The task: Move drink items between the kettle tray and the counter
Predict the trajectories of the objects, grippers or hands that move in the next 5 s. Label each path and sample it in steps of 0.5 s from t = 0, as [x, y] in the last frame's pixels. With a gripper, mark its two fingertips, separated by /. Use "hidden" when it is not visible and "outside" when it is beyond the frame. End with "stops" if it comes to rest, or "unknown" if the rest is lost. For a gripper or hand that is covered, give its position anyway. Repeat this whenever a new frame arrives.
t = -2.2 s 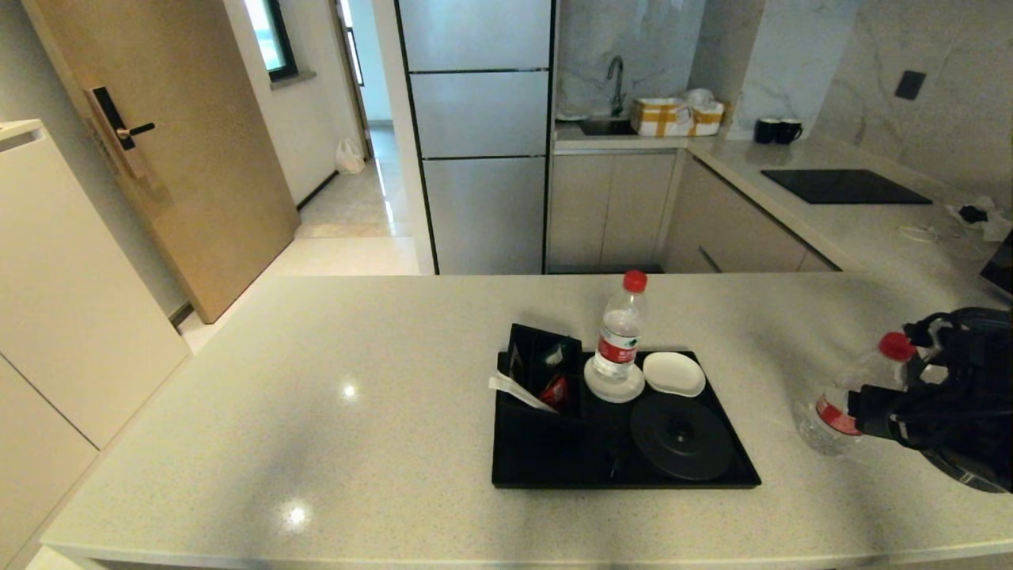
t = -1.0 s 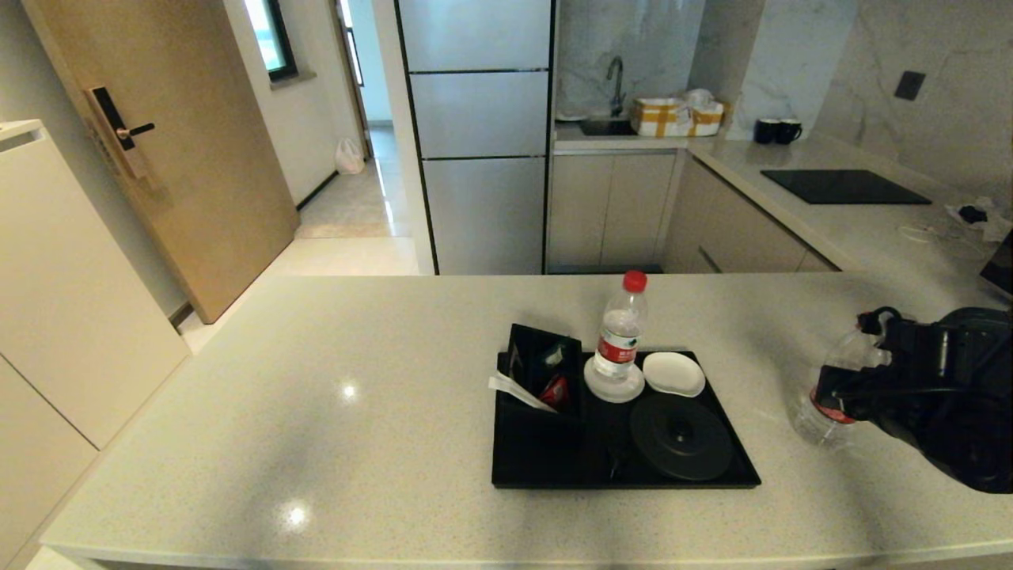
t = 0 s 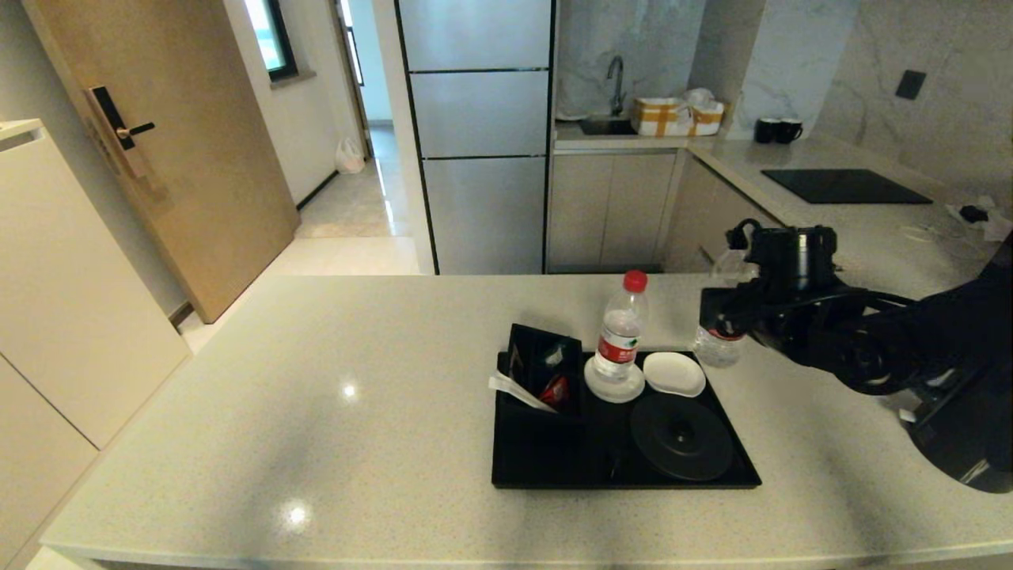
clear water bottle with red cap: [727, 307] [688, 312] [679, 329] stops
robot's right gripper: [700, 295]/[735, 295] [665, 301]/[696, 300] [657, 315]/[686, 315] [648, 317]/[693, 317] [654, 321]/[711, 322] [684, 337]/[756, 338] [804, 346]/[871, 353] [983, 407]/[986, 408] [948, 376]/[951, 376] [880, 357]/[931, 369] [853, 379]/[927, 398]

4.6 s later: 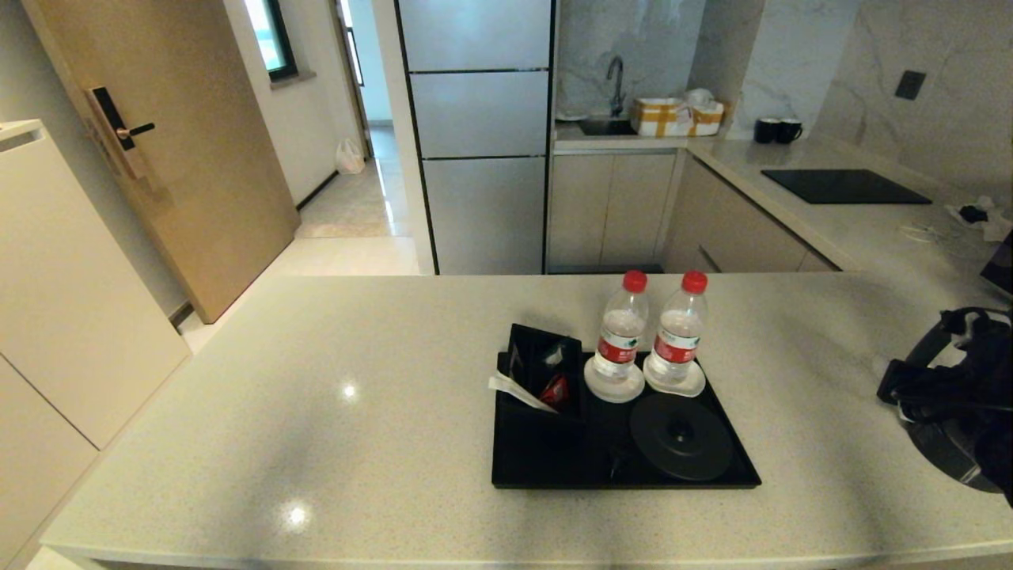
black electric kettle: [988, 402] [988, 402] [988, 402] [988, 402] [988, 402] [988, 402] [988, 405] [984, 394] [979, 379] [940, 374] [895, 370]
robot's right gripper: [874, 360]/[931, 373] [849, 380]/[924, 399] [849, 360]/[933, 377] [854, 335]/[940, 351] [859, 329]/[939, 345] [888, 339]/[905, 343] [888, 347]/[907, 350] [908, 335]/[929, 338] [867, 326]/[890, 325] [788, 338]/[811, 335] [725, 339]/[748, 336]

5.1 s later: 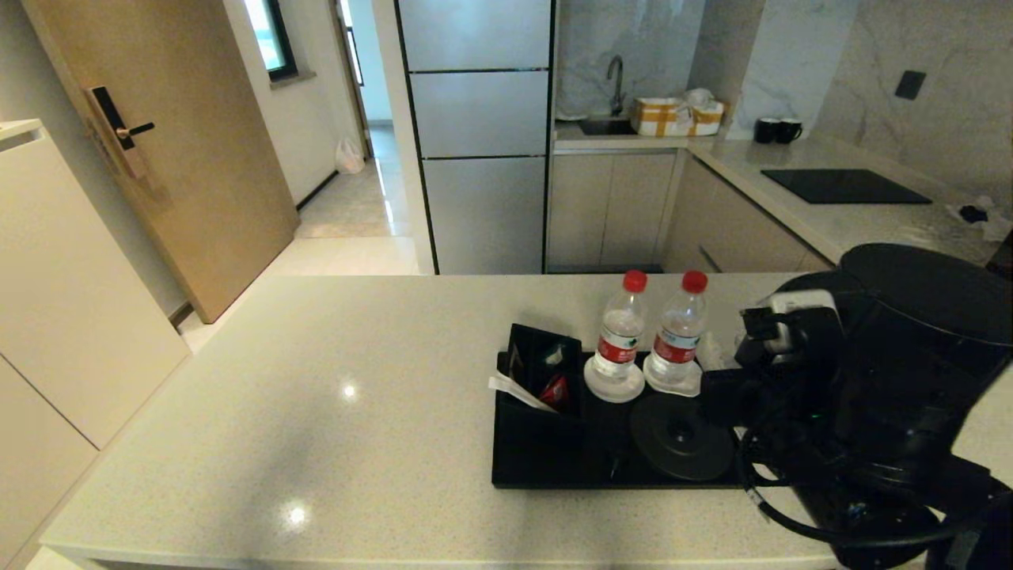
black electric kettle: [883, 369] [807, 369] [758, 377] [726, 381] [718, 380] stops
robot's right gripper: [710, 342]/[732, 340] [650, 343]/[669, 341] [621, 360]/[638, 358] [609, 363]/[626, 360] [604, 365]/[621, 362] [601, 375]/[618, 372] [604, 386]/[621, 383] [604, 379]/[621, 377] [600, 367]/[617, 364] [596, 368]/[613, 366] [608, 376]/[625, 374]

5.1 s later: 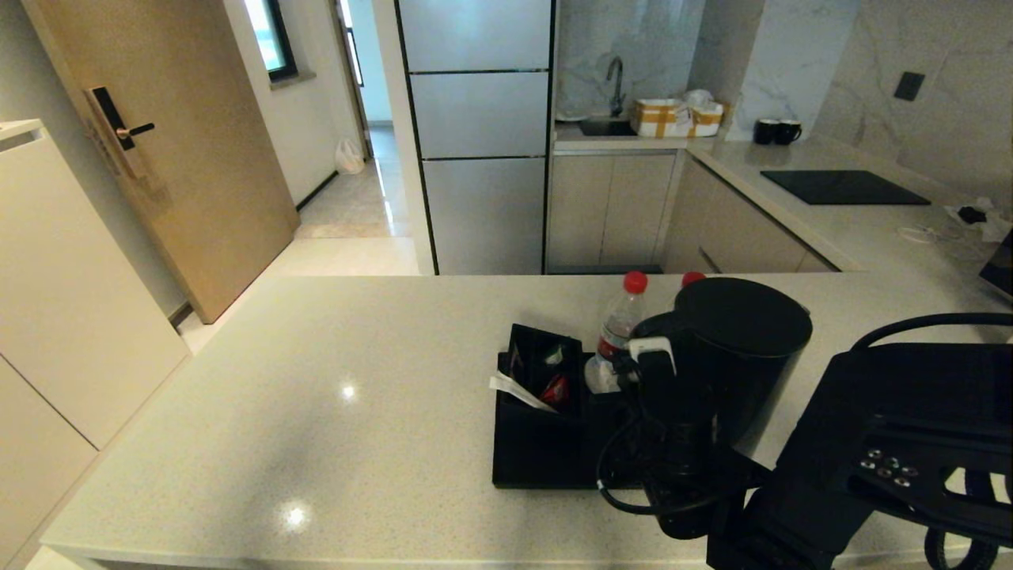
robot's right gripper: [610, 378]/[627, 376] [601, 368]/[618, 365] [595, 362]/[611, 360] [595, 356]/[611, 353] [591, 345]/[607, 343] [596, 358]/[612, 356] [605, 377]/[620, 375] [603, 383]/[628, 380] [583, 394]/[636, 388] [579, 400]/[646, 393] [587, 399]/[660, 391]

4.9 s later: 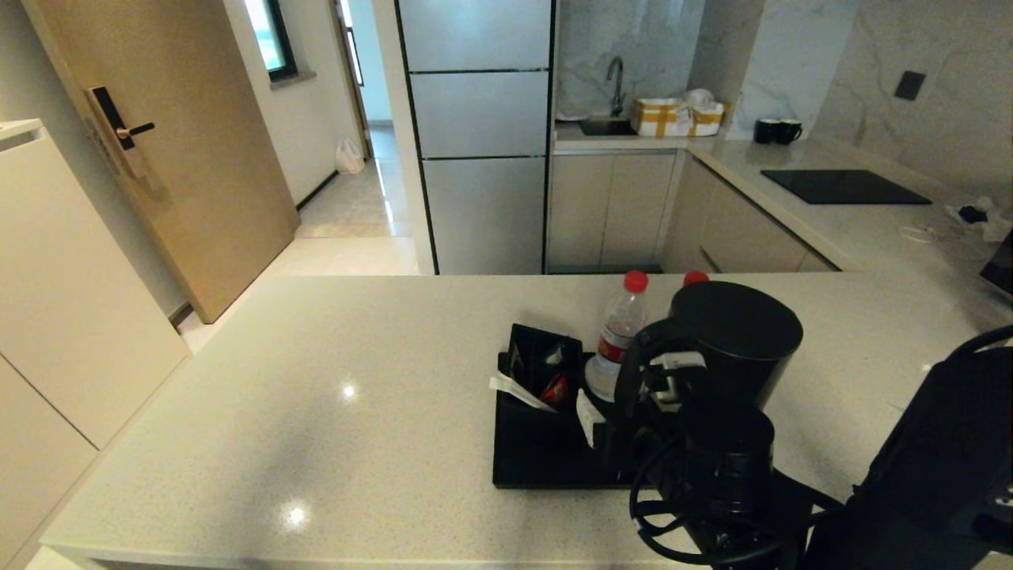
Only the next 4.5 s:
robot's right gripper: [584, 398]/[657, 390] [612, 404]/[690, 396] [644, 402]/[729, 393] [831, 383]/[892, 382] outside outside outside outside outside outside

